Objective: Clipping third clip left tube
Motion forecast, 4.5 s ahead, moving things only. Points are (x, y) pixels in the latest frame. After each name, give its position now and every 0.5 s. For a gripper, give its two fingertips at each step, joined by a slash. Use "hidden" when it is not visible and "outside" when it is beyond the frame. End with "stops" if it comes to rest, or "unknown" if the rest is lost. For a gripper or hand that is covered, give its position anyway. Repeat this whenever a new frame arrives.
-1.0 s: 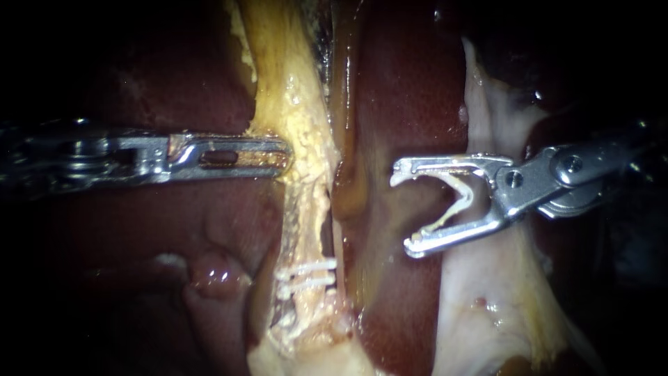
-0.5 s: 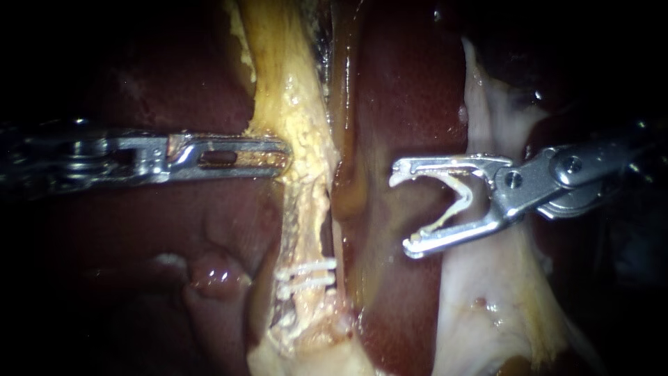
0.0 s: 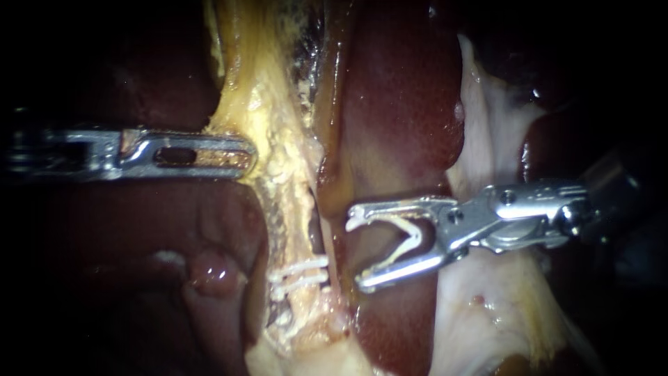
white surgical clip: (388, 241) (346, 259) (332, 246) (316, 253) (304, 264) (288, 269) (280, 268) (271, 262) (271, 252) (272, 241)
yellow gallbladder neck with duct: (280, 167) (270, 171) (266, 173) (265, 173) (262, 172) stops
left gripper: (256, 160)/(252, 156) (243, 171)/(239, 166) (238, 178)/(234, 172) (235, 177)/(231, 171) (230, 172)/(225, 167) (226, 168)/(222, 163) (221, 163)/(217, 158) (224, 165)/(219, 161) stops
right gripper: (349, 213)/(358, 285) (313, 235)/(321, 296) (302, 222)/(307, 282) (290, 231)/(293, 290) (274, 244)/(286, 303) (257, 247)/(272, 309) (247, 247)/(267, 305) (238, 247)/(255, 291) (238, 242)/(248, 270) (238, 237)/(241, 249)

